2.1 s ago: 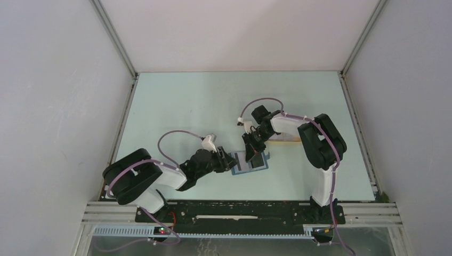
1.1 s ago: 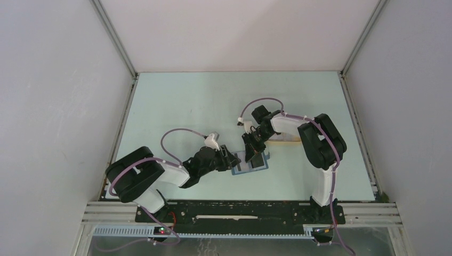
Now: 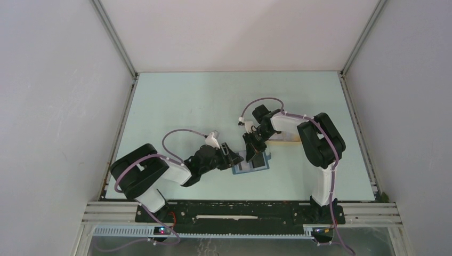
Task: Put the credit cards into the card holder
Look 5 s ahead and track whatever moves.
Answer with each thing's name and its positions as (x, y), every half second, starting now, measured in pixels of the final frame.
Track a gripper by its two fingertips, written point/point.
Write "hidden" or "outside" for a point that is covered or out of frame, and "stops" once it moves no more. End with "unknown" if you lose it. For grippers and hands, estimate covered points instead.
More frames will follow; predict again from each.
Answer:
pale printed credit card: (246, 161) (248, 161) (251, 161) (254, 160) (258, 159) stops
robot's left gripper: (237, 160)/(243, 158) (241, 159)/(246, 157) (243, 160)/(248, 158) (245, 159)/(249, 157) (253, 154)/(258, 153) (257, 144)/(264, 146) (243, 103)/(259, 112) (247, 120)/(259, 131) (247, 122)/(260, 133) stops
robot's right gripper: (247, 161)/(248, 161) (249, 161)/(249, 160) (249, 159)/(250, 159) (252, 153)/(253, 153) (266, 135)/(267, 134) (282, 121)/(292, 108) (275, 130)/(284, 125) (278, 130)/(287, 130) (275, 129)/(283, 130) (274, 130)/(282, 132) (273, 130)/(280, 132)

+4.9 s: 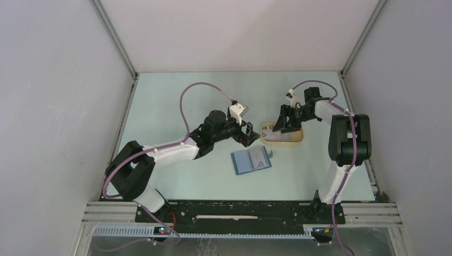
robot's right gripper: (273, 130)/(280, 132) (272, 130)/(279, 132) (273, 129)/(282, 131) (272, 130)/(279, 132) (270, 129)/(276, 131) (268, 128)/(274, 131) (266, 130)/(271, 134) (267, 128)/(272, 133) (266, 128)/(271, 133) (264, 130)/(268, 134) (268, 129)/(271, 133)

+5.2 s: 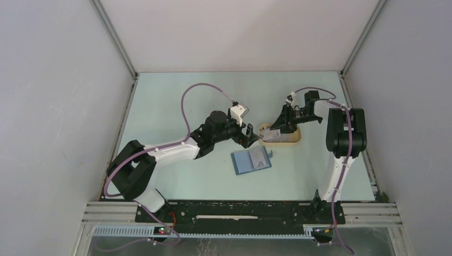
white card with black stripe: (276, 134) (277, 134) (278, 134) (278, 134) (278, 134) (278, 134) (279, 133) (281, 132) (286, 128) (292, 125) (279, 127)
robot's left gripper: (247, 126)/(259, 137) (246, 127)/(259, 138) (246, 126)/(259, 138) (246, 126)/(259, 138) (246, 126)/(258, 138) (246, 126)/(258, 138) (246, 126)/(258, 138) (246, 126)/(258, 138) (244, 123)/(257, 134) (234, 121)/(248, 133) (240, 121)/(248, 130)
robot's right gripper: (271, 128)/(274, 132) (274, 128)/(276, 131) (276, 128)/(277, 130) (277, 129)/(278, 130) (278, 129)/(278, 129) (278, 129)/(278, 129) (279, 129)/(279, 129) (281, 129)/(281, 129) (293, 128)/(293, 128) (300, 123)/(300, 123) (289, 123)/(289, 123)

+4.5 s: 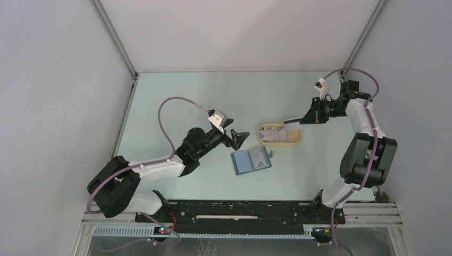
white card with black stripe: (292, 124) (278, 127) (264, 136) (262, 139) (258, 143) (248, 152) (241, 149) (240, 135) (247, 129) (250, 129) (250, 135)
robot's left gripper: (234, 120)/(248, 132) (242, 123)/(248, 132) (251, 133)/(253, 140) (255, 137)/(256, 141) (255, 139)/(255, 139) (240, 152)/(240, 152) (234, 151)/(234, 151) (233, 138)/(233, 138) (243, 132)/(243, 132) (244, 134)/(246, 134) (238, 147)/(243, 153)
robot's right gripper: (300, 122)/(300, 122) (287, 124)/(287, 124) (272, 132)/(272, 132) (268, 135)/(268, 135) (268, 137)/(268, 136) (272, 135)/(274, 130) (262, 145)/(263, 139) (251, 145)/(252, 143) (248, 136)/(248, 136) (249, 138)/(249, 138) (251, 142)/(251, 142)

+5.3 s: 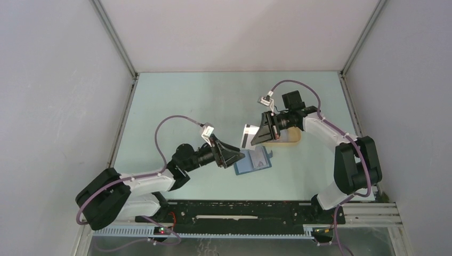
white card with black stripe: (249, 137) (250, 138) (247, 139) (242, 159) (243, 160) (243, 162) (244, 162) (245, 159) (247, 159) (249, 159) (252, 159)
robot's left gripper: (240, 149)/(244, 154) (245, 146)/(246, 147) (243, 144)/(243, 144) (237, 164)/(237, 164) (240, 167)/(240, 167) (241, 166)/(241, 166) (240, 166)/(240, 166) (242, 164)/(242, 164) (243, 162)/(243, 162) (246, 163)/(246, 163) (248, 162)/(248, 162)
robot's right gripper: (251, 143)/(251, 143) (251, 144)/(251, 144) (253, 143)/(252, 141) (264, 154)/(264, 153) (263, 155)/(263, 155) stops

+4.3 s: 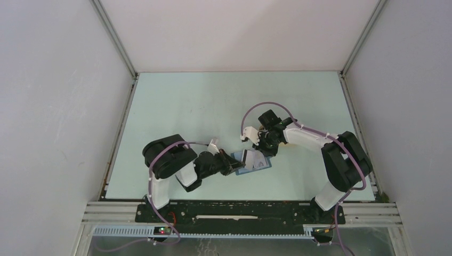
white card with black stripe: (248, 159) (251, 159) (254, 158) (256, 158) (257, 158) (257, 158) (257, 158) (258, 158) (260, 160) stops
robot's left gripper: (245, 163)/(245, 163) (247, 163)/(247, 163) (249, 162)/(249, 162) (252, 163)/(252, 163) (251, 165)/(254, 162) (251, 164)/(254, 162) (252, 164)/(255, 161) (252, 163)/(255, 161) (251, 162)/(255, 159) (251, 162)/(254, 159) (248, 157)/(251, 156)
robot's right gripper: (265, 156)/(265, 156) (265, 157)/(265, 157) (266, 158)/(266, 158) (264, 159)/(265, 159) (258, 152)/(258, 152) (244, 152)/(244, 152) (241, 156)/(242, 155) (245, 156)/(246, 156) (250, 155)/(251, 155) (257, 153)/(258, 153) (267, 147)/(267, 147)

